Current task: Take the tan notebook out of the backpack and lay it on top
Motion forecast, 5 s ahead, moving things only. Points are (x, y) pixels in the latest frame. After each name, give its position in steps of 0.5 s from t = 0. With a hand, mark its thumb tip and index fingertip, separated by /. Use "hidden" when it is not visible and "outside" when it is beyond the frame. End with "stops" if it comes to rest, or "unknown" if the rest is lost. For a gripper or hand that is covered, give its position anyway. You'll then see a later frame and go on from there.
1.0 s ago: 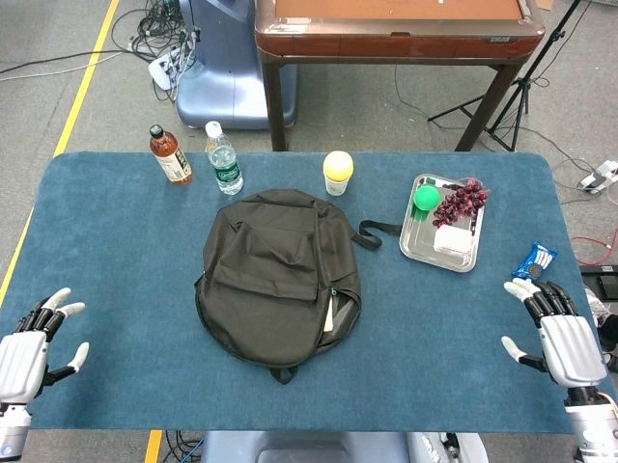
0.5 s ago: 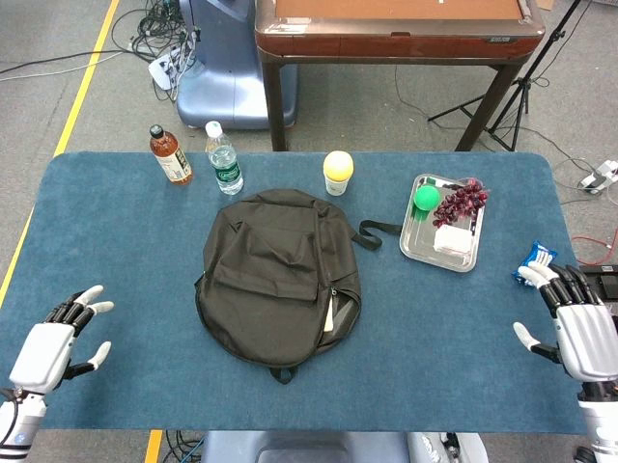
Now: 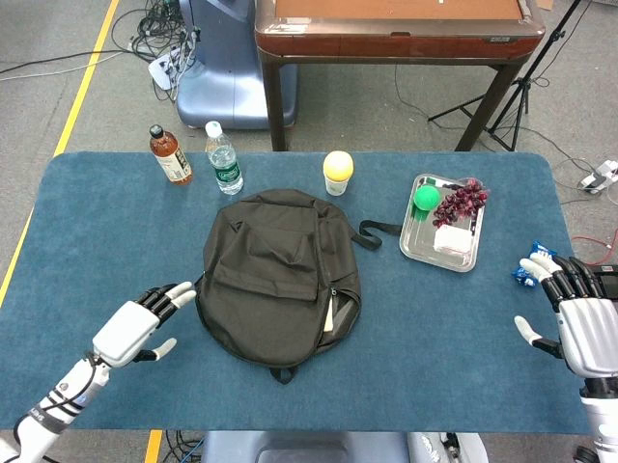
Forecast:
left robot hand: (175, 340)/(196, 293) (210, 340)/(240, 302) (233, 337)/(264, 303) (240, 321)/(264, 287) (238, 296)/(257, 269) (242, 276)/(259, 250) (242, 269)/(259, 243) (238, 268)/(254, 242) (235, 269)/(252, 244) stops
right robot hand: (516, 317)/(520, 261) (524, 324)/(529, 268) (532, 328)/(539, 272) (535, 330)/(544, 274) (508, 340)/(505, 286) (434, 366)/(409, 317) (368, 377)/(333, 335) (329, 357)/(298, 320) (316, 344)/(290, 306) (315, 340)/(289, 300) (310, 337)/(284, 294)

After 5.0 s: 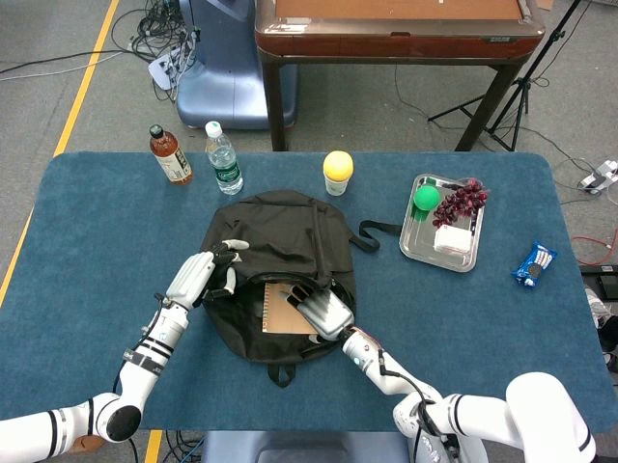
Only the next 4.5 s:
tan spiral notebook: (296, 295) (295, 293) (293, 289) (290, 280) (289, 278) (292, 297) (318, 315) (345, 308) (340, 292) (338, 280)
left robot hand: (231, 270)/(248, 245) (229, 269)/(246, 244) (226, 268)/(242, 243) (226, 268)/(242, 242) (225, 264)/(241, 237) (223, 269)/(238, 241) (230, 283)/(236, 247) (228, 294)/(224, 239) (205, 286)/(195, 230) (192, 282)/(180, 226)
right robot hand: (310, 337)/(284, 294) (307, 334)/(280, 291) (304, 329)/(276, 288) (300, 311)/(284, 287) (297, 303)/(285, 286) (306, 306)/(296, 294) (345, 307)/(332, 298) (365, 295)/(352, 283) (358, 270)/(344, 244) (359, 252)/(341, 205)

